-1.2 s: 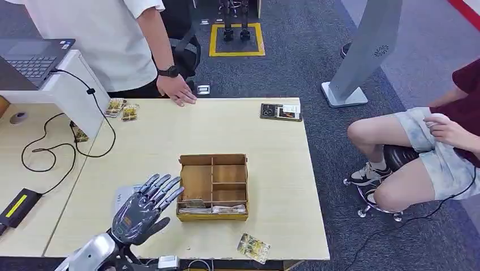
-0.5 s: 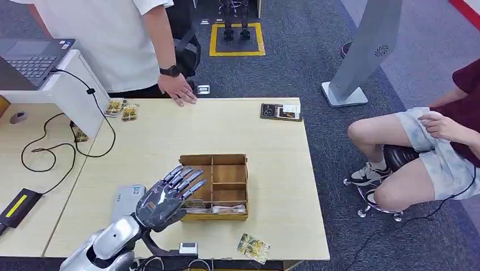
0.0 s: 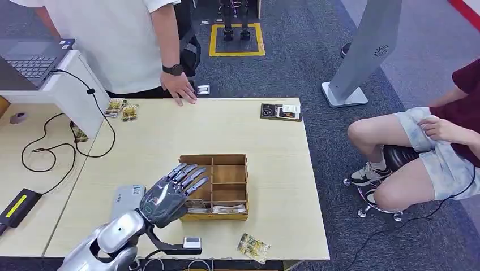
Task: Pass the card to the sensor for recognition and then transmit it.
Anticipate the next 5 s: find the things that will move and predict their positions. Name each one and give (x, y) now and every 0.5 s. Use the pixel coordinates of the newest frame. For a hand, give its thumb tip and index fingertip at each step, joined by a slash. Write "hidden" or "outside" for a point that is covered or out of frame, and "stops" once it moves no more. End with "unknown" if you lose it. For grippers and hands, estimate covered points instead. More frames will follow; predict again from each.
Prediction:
small yellow card: (193, 204) (192, 203) (191, 202) (191, 203) (191, 203) (191, 204) (190, 204) (188, 205) (195, 204) (198, 201) (190, 153)
white handheld controller: (432, 123) (432, 125) (432, 124) (432, 123) (433, 123) (433, 122) (433, 123) (436, 117) (438, 107) (425, 102) (401, 99)
five-fingered robot hand: (188, 209)/(209, 178) (192, 205)/(204, 186) (190, 203)/(195, 195) (189, 206)/(199, 190) (189, 208)/(204, 185) (189, 209)/(206, 183) (190, 207)/(194, 200) (188, 207)/(193, 199) (193, 206)/(198, 199) (194, 203)/(200, 196) (184, 153)/(188, 147)
human hand, wearing a watch on the left: (165, 91)/(181, 105) (166, 90)/(181, 105) (166, 90)/(180, 104) (166, 90)/(180, 104) (166, 90)/(181, 104) (166, 90)/(181, 104) (166, 90)/(181, 104) (166, 90)/(181, 104) (169, 94)/(180, 106) (182, 109)/(174, 117) (190, 143)/(183, 139)
human hand, seated person on the right: (429, 118)/(418, 124) (429, 120)/(417, 126) (430, 120)/(419, 126) (430, 119)/(419, 125) (430, 119)/(419, 124) (431, 118)/(420, 124) (431, 118)/(419, 124) (433, 112)/(422, 117) (437, 104)/(426, 106) (427, 100)/(414, 103) (404, 97)/(391, 101)

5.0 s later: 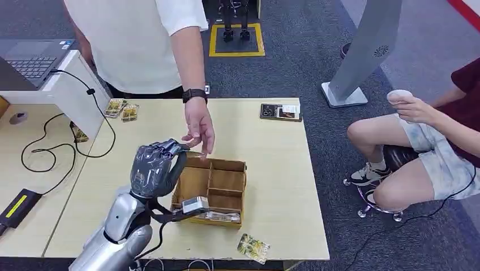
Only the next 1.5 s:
small yellow card: (190, 153) (188, 144) (175, 125) (166, 109)
white handheld controller: (401, 99) (403, 97) (414, 94) (427, 96)
five-fingered robot hand: (184, 153)/(188, 147) (181, 147)/(186, 140) (176, 134)/(174, 120) (189, 141)/(171, 103)
human hand, wearing a watch on the left: (190, 143)/(183, 139) (197, 143)/(193, 150) (185, 122)/(180, 130) (174, 109)/(169, 115)
human hand, seated person on the right: (404, 97)/(391, 101) (405, 94)/(391, 97) (417, 90)/(402, 92) (430, 93)/(415, 94)

